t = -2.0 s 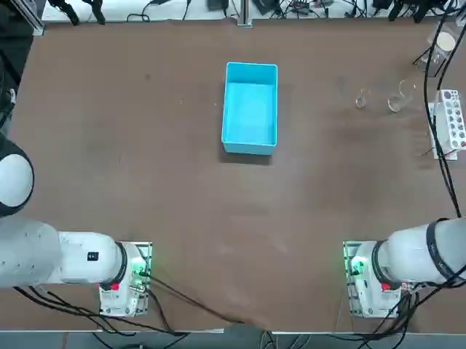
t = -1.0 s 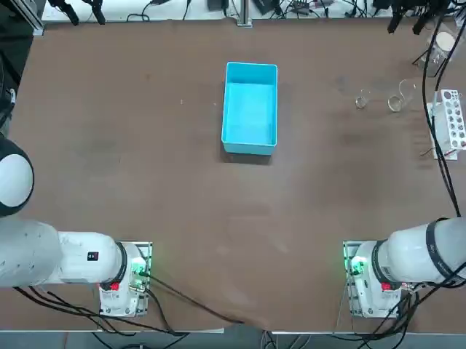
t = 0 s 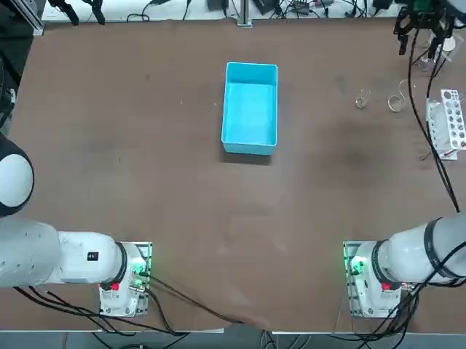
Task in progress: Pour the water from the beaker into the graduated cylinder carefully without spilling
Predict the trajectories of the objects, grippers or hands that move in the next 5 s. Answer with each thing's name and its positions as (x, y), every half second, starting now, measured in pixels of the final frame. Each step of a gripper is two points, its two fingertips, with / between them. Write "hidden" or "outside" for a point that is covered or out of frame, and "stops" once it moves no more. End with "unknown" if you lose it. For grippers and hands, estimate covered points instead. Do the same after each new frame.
right gripper: (402, 55)/(430, 58) (383, 60)/(406, 67) (371, 66)/(388, 79) (359, 72)/(369, 91) (351, 80)/(356, 103) (352, 84)/(357, 107) (355, 87)/(359, 109) (358, 88)/(361, 111) (360, 90)/(363, 110) (362, 93)/(364, 106) (362, 93)/(364, 106)

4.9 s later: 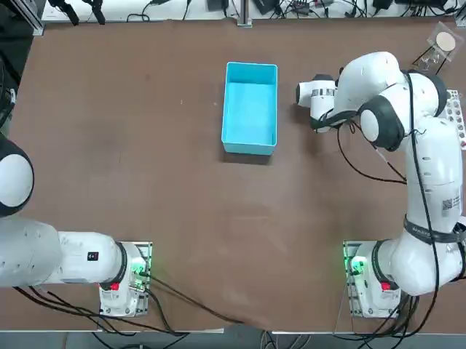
small glass beaker: hidden hidden hidden hidden hidden (407, 79) (403, 88) (395, 85) (398, 81) (401, 77) (403, 76)
right gripper: (362, 93)/(364, 106) (364, 91)/(367, 104) (371, 84)/(374, 98) (387, 76)/(392, 88) (402, 75)/(408, 87) (409, 73)/(417, 86) (406, 85)/(414, 97) (400, 85)/(408, 96) (402, 83)/(409, 95) (404, 81)/(411, 95) (404, 79)/(411, 93)

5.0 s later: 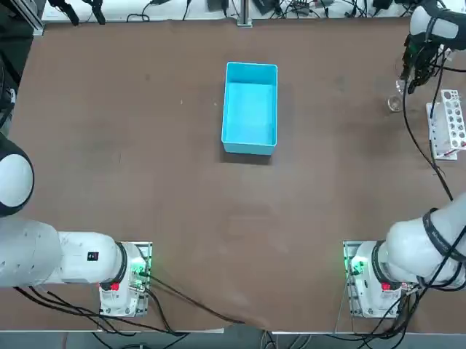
right gripper: (404, 79)/(411, 93) (405, 76)/(411, 92) (405, 75)/(411, 92) (405, 75)/(411, 92) (407, 76)/(414, 92) (413, 78)/(420, 92) (411, 74)/(419, 87) (406, 71)/(413, 84) (386, 75)/(391, 88) (367, 81)/(371, 95) (360, 86)/(363, 99)

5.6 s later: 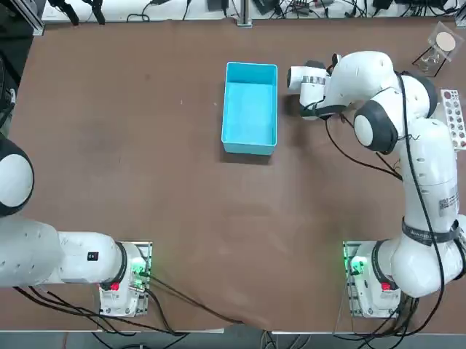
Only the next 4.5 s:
right gripper: (352, 91)/(355, 104) (351, 91)/(354, 104) (350, 90)/(354, 107) (348, 85)/(353, 106) (344, 80)/(350, 101) (349, 71)/(358, 90) (357, 61)/(370, 75) (364, 51)/(382, 61) (373, 44)/(395, 50) (382, 38)/(408, 40)

